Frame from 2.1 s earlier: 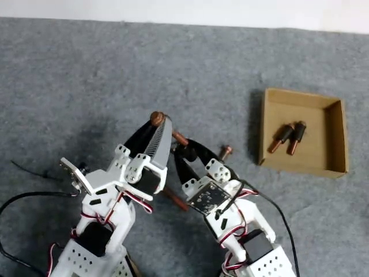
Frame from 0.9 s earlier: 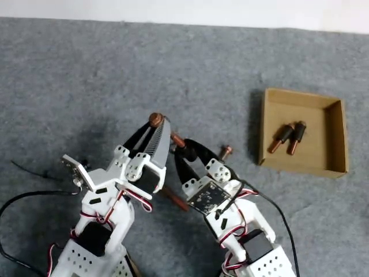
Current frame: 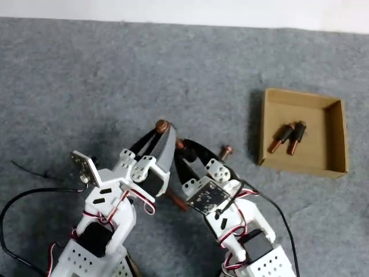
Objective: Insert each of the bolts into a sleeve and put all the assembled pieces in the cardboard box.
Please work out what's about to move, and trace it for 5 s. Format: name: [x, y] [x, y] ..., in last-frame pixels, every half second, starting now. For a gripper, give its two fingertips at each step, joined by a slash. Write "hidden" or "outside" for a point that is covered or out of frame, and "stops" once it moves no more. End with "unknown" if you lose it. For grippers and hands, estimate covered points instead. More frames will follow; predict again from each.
thin copper bolt: [174, 138] [175, 139] [178, 141] [180, 143] [180, 143] [180, 141] [183, 140] [185, 141] [186, 142] [184, 141] [187, 144]
left gripper: [161, 127]/[172, 125] [162, 128]/[174, 126] [164, 131]/[187, 132] [166, 134]/[199, 138] [165, 133]/[201, 138] [165, 133]/[200, 137] [168, 134]/[202, 139] [171, 135]/[205, 144] [173, 136]/[206, 146] [170, 134]/[204, 143] [176, 140]/[209, 150]

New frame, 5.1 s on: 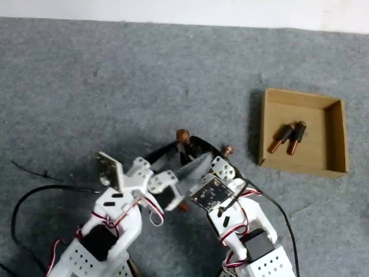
thin copper bolt: [188, 145] [192, 150] [225, 133] [279, 126] [311, 122] [306, 117] [287, 113] [271, 122] stops
thin black sleeve: [190, 148] [191, 148] [225, 133] [279, 126] [311, 122] [305, 117] [286, 114] [270, 122] stops
left gripper: [178, 142]/[210, 153] [184, 148]/[206, 156] [159, 129]/[176, 133] [156, 129]/[174, 131] [152, 128]/[171, 130] [148, 128]/[167, 129] [146, 128]/[165, 129] [135, 125]/[154, 125] [109, 119]/[126, 115] [89, 118]/[106, 112] [82, 119]/[98, 111]
right gripper: [181, 147]/[192, 138] [184, 146]/[195, 137] [217, 127]/[232, 121] [271, 119]/[286, 119] [303, 115]/[318, 119] [298, 113]/[312, 117] [283, 111]/[299, 115] [252, 125]/[272, 126] [201, 143]/[219, 138] [173, 148]/[191, 143] [166, 146]/[186, 146]

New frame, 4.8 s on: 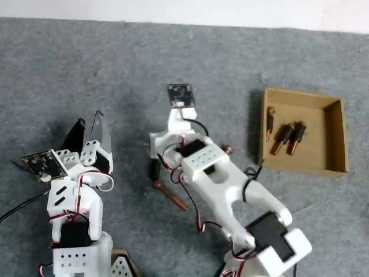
thick black sleeve: hidden hidden hidden hidden hidden hidden [208, 138] [222, 142] hidden hidden hidden
left gripper: [82, 119]/[98, 111] [82, 119]/[98, 111] [82, 119]/[98, 111] [82, 119]/[98, 111] [82, 119]/[98, 111] [83, 119]/[100, 111] [86, 118]/[102, 111] [86, 118]/[102, 111] [88, 118]/[104, 111] stops
right gripper: [164, 147]/[184, 144] [170, 144]/[189, 148] [173, 143]/[188, 149] [176, 141]/[187, 150] [184, 137]/[196, 143] [195, 132]/[208, 133] [202, 136]/[215, 134] [216, 140]/[229, 138] [214, 142]/[227, 140] [213, 143]/[226, 142] [211, 145]/[225, 144]

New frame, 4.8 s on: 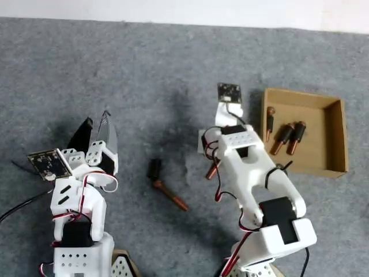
thick black sleeve: hidden hidden hidden [220, 146] [243, 148] [254, 152] [274, 155] [277, 156] [277, 156] [277, 156] [267, 156]
left gripper: [89, 118]/[106, 111] [89, 118]/[106, 111] [89, 118]/[106, 111] [91, 118]/[108, 111] [140, 136]/[159, 142] [174, 145]/[193, 154] [213, 152]/[228, 163] [212, 157]/[229, 169] [213, 159]/[227, 168] [216, 159]/[226, 165] [207, 153]/[215, 156]
right gripper: [212, 144]/[225, 143] [210, 146]/[224, 144] [212, 146]/[225, 145] [213, 148]/[226, 146] [236, 147]/[250, 149] [247, 150]/[261, 153] [267, 152]/[280, 156] [270, 152]/[284, 157] [270, 152]/[284, 157] [270, 153]/[284, 157] [259, 154]/[273, 158]

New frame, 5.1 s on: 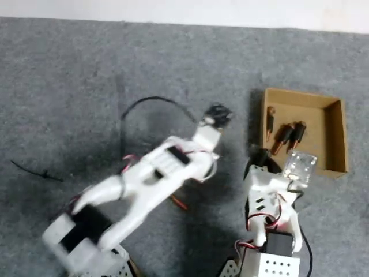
thick copper bolt: hidden [189, 136] [174, 122] [183, 134] [172, 126] [173, 126] [173, 125] [170, 123] [167, 123] [171, 130] [179, 138]
thick black sleeve: [261, 156] [224, 150] [193, 149] [193, 152] [187, 150] [186, 149] [185, 148] [180, 150] [176, 153] [180, 151] [184, 149]
left gripper: [201, 149]/[210, 152] [186, 129]/[194, 130] [167, 115]/[176, 114] [174, 125]/[186, 125] [162, 119]/[175, 118] [163, 119]/[176, 119] [164, 119]/[176, 119] [161, 116]/[172, 117] [159, 115]/[169, 116] [163, 122]/[175, 122] [165, 129]/[181, 130]
right gripper: [254, 154]/[268, 158] [217, 151]/[231, 148] [186, 151]/[199, 143] [186, 153]/[200, 145] [179, 152]/[192, 143] [178, 151]/[192, 141] [177, 151]/[192, 140] [173, 153]/[186, 142] [169, 156]/[181, 143] [172, 154]/[185, 142] [176, 151]/[190, 140]

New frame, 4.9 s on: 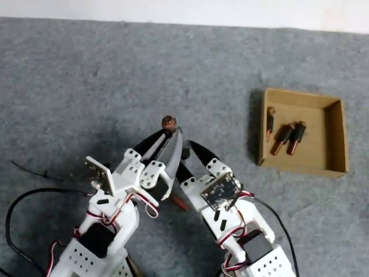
thick copper bolt: [177, 137] [187, 144] [202, 140] [280, 123] [298, 121] hidden hidden [308, 137] stops
thick black sleeve: [183, 150] [187, 144] [201, 139] [281, 122] [300, 119] hidden hidden [312, 132] stops
left gripper: [165, 129]/[179, 128] [161, 128]/[188, 136] [131, 121]/[166, 119] [130, 121]/[165, 119] [130, 121]/[165, 119] [130, 121]/[165, 119] [130, 121]/[165, 119] [107, 118]/[141, 110] [87, 119]/[120, 106] [72, 120]/[103, 103] [72, 120]/[103, 103]
right gripper: [175, 152]/[190, 141] [180, 148]/[193, 137] [193, 140]/[208, 132] [272, 117]/[289, 119] [292, 117]/[306, 121] [306, 128]/[319, 133] [302, 132]/[319, 137] [276, 126]/[296, 128] [203, 146]/[222, 143] [145, 164]/[163, 157] [146, 169]/[163, 163]

